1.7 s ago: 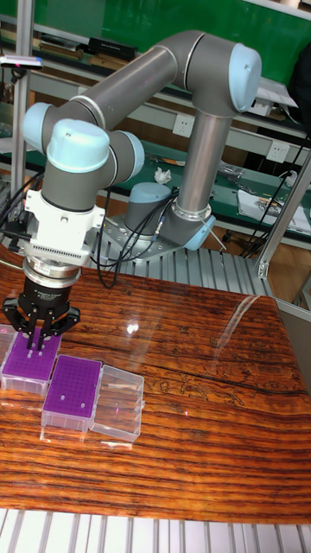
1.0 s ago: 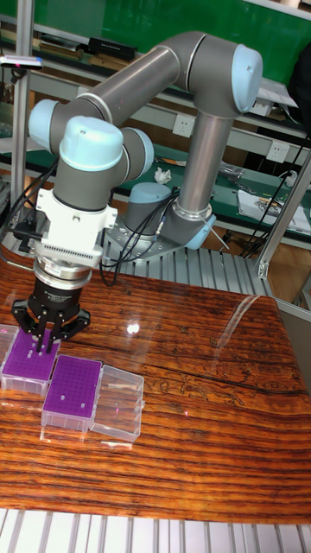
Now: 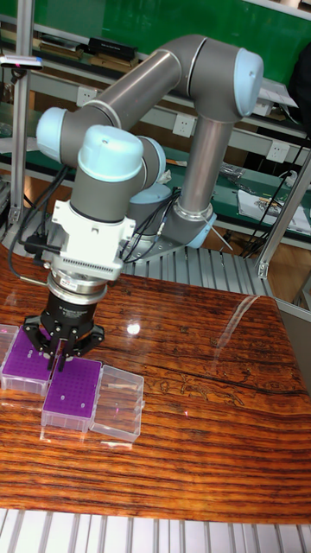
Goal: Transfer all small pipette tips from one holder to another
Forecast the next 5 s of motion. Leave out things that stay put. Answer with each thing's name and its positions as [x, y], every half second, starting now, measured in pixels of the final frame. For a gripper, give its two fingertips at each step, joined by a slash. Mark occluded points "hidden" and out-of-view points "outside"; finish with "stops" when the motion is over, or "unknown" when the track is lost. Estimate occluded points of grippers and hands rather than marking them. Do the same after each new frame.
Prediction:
black two-finger gripper: [50, 369]/[61, 371] [51, 377]/[63, 378] [53, 382]/[65, 383] [54, 386]/[66, 387] [55, 391]/[67, 392] [55, 395]/[67, 396] [55, 399]/[67, 399] [55, 400]/[67, 401] [57, 399]/[68, 400] stops

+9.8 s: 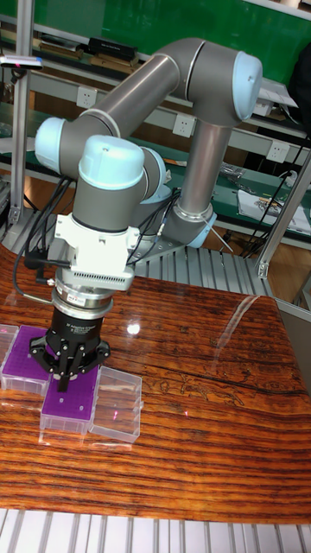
black two-finger gripper: [60, 391]/[64, 392] [57, 391]/[67, 391] [55, 392]/[68, 392] [54, 396]/[67, 396] [55, 398]/[67, 398] [55, 400]/[67, 400] [56, 402]/[68, 401] [58, 402]/[70, 402] stops

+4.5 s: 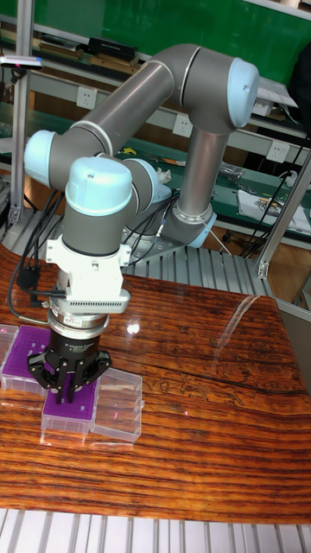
small clear pipette tip: [63, 401] [63, 401] [63, 401] [63, 401] [63, 401] [62, 402] [61, 400] [60, 397] [56, 391] [51, 383] [44, 371]
black two-finger gripper: [58, 403]/[70, 402] [58, 404]/[69, 403] [57, 405]/[68, 404] [58, 405]/[67, 404] [59, 406]/[66, 405] [59, 407]/[65, 406] [58, 402]/[64, 402] [57, 397]/[64, 397] [53, 391]/[59, 391] [48, 383]/[54, 383] [41, 370]/[48, 371]

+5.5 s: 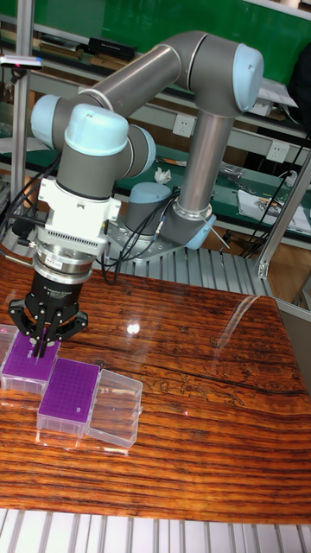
black two-finger gripper: [35, 356]/[41, 357] [35, 354]/[42, 355] [37, 354]/[43, 355] [37, 354]/[44, 355] [38, 354]/[44, 355] [38, 353]/[44, 354] [38, 354]/[44, 355] [39, 356]/[45, 357] [40, 356]/[47, 356] [40, 355]/[48, 355] [40, 353]/[49, 354]

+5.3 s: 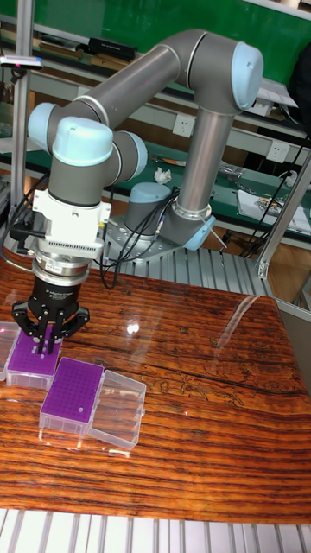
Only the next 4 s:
black two-finger gripper: [39, 353]/[50, 353] [52, 362]/[62, 362] [57, 374]/[69, 374] [64, 390]/[78, 390] [69, 399]/[83, 399] [73, 407]/[87, 407] [74, 410]/[88, 410] [75, 412]/[89, 412] [74, 413]/[88, 414]

